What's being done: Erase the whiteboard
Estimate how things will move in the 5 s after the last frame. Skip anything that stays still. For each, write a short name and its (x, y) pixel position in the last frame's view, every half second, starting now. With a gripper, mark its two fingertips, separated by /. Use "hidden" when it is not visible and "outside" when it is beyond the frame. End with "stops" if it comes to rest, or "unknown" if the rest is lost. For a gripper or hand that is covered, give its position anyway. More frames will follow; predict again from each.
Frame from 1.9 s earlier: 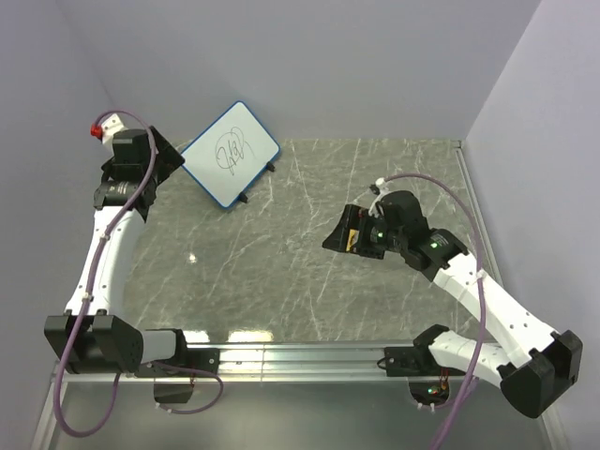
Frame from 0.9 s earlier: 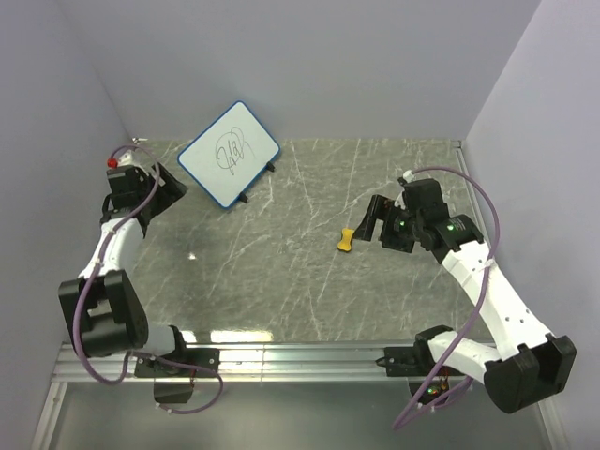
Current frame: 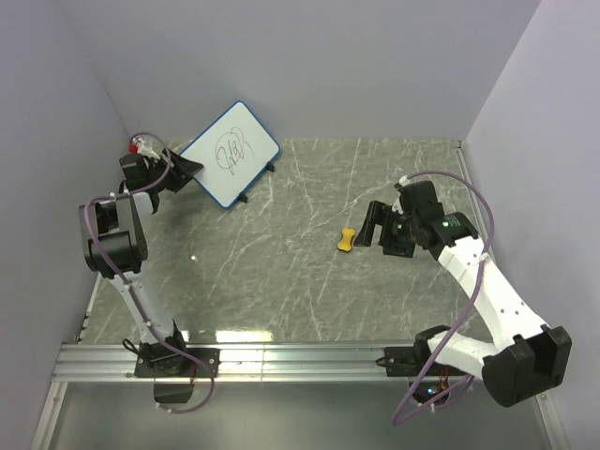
blue-framed whiteboard: (229, 155) (232, 156) (237, 155) (268, 171) (286, 185) (288, 188) stops
yellow bone-shaped eraser: (346, 240) (346, 240) (346, 240) (346, 240) (346, 240) (346, 240) (346, 240) (346, 240) (336, 221) (318, 197) (282, 188)
robot's left gripper: (191, 174)/(200, 164) (209, 167)/(211, 166) (218, 170)/(218, 170) (249, 184)/(249, 184) (264, 202)/(264, 202) (264, 201)/(264, 201) (265, 202)/(265, 202) (266, 202)/(266, 202) (267, 202)/(267, 202) (270, 201)/(270, 201) (272, 202)/(272, 202)
robot's right gripper: (356, 242)/(383, 250) (355, 244)/(382, 252) (356, 248)/(383, 255) (356, 251)/(382, 259) (351, 245)/(376, 253) (343, 237)/(365, 244) (336, 237)/(355, 242) (338, 236)/(353, 240) (344, 237)/(350, 239) (314, 193)/(320, 195) (268, 186)/(273, 188)

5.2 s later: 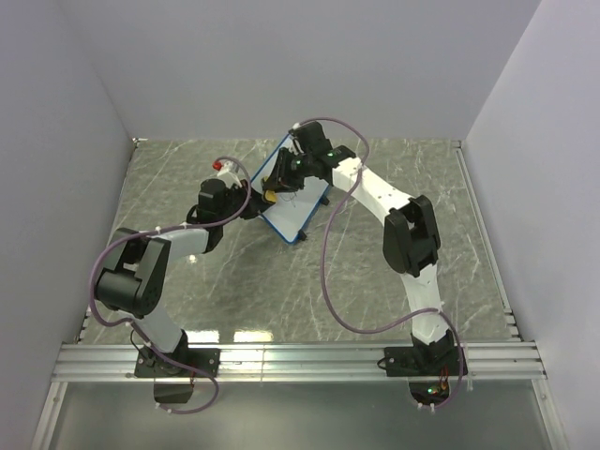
yellow bone-shaped eraser: (269, 190) (292, 200) (308, 224) (286, 204) (287, 203) (298, 214) (279, 180) (287, 184) (294, 188) (273, 164) (294, 180)
robot's right gripper: (264, 188)/(270, 190) (285, 197)/(290, 200) (303, 223)/(308, 225) (274, 193)/(279, 195) (285, 203)/(291, 205) (300, 224)/(305, 226) (275, 176)/(280, 178) (285, 184)/(289, 187) (292, 187)/(296, 190) (267, 159)/(271, 163) (286, 178)/(290, 182)

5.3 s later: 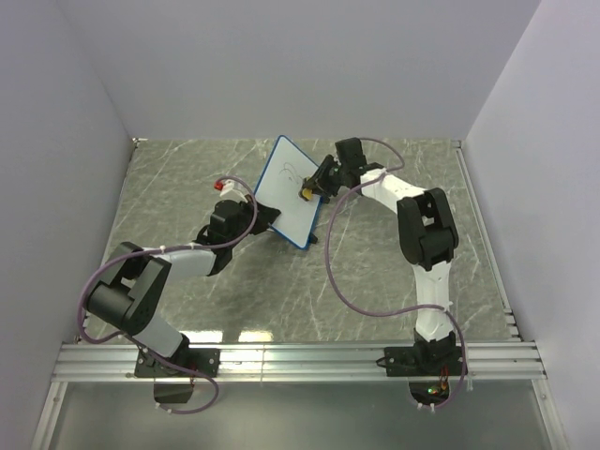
yellow bone-shaped eraser: (307, 189) (298, 189) (283, 178) (269, 162) (282, 161) (288, 163) (308, 183) (307, 181) (280, 168) (293, 172) (312, 185)
robot's right gripper: (305, 188)/(309, 192) (300, 187)/(304, 191) (282, 180)/(286, 184) (264, 160)/(267, 164) (295, 168)/(298, 173) (284, 158)/(287, 162) (308, 184)/(312, 187) (308, 184)/(312, 188) (271, 164)/(275, 168) (284, 168)/(287, 172) (311, 182)/(314, 187)

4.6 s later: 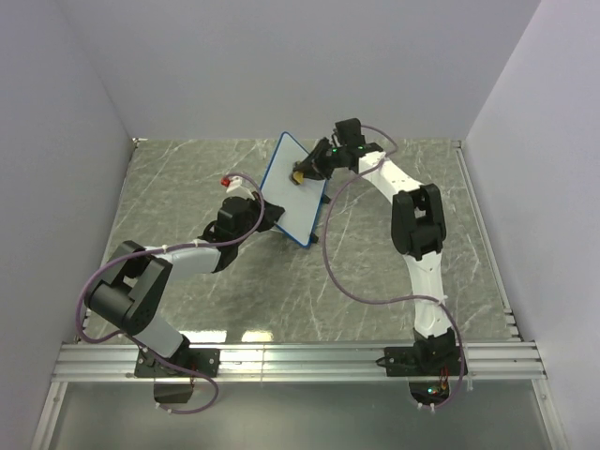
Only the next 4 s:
yellow bone-shaped eraser: (298, 173) (316, 188) (335, 194) (360, 204) (378, 255) stops
robot's left gripper: (282, 211)/(282, 211) (283, 211)/(283, 211) (285, 212)/(285, 212) (285, 213)/(285, 213) (276, 266)/(289, 265) (258, 269)/(285, 268) (238, 226)/(270, 222) (187, 200)/(222, 189) (181, 203)/(217, 191)
robot's right gripper: (294, 172)/(298, 176) (312, 186)/(316, 190) (318, 195)/(322, 199) (363, 214)/(369, 218) (376, 248)/(390, 255) (370, 238)/(395, 249) (360, 200)/(384, 207) (368, 229)/(392, 230) (368, 233)/(393, 234)

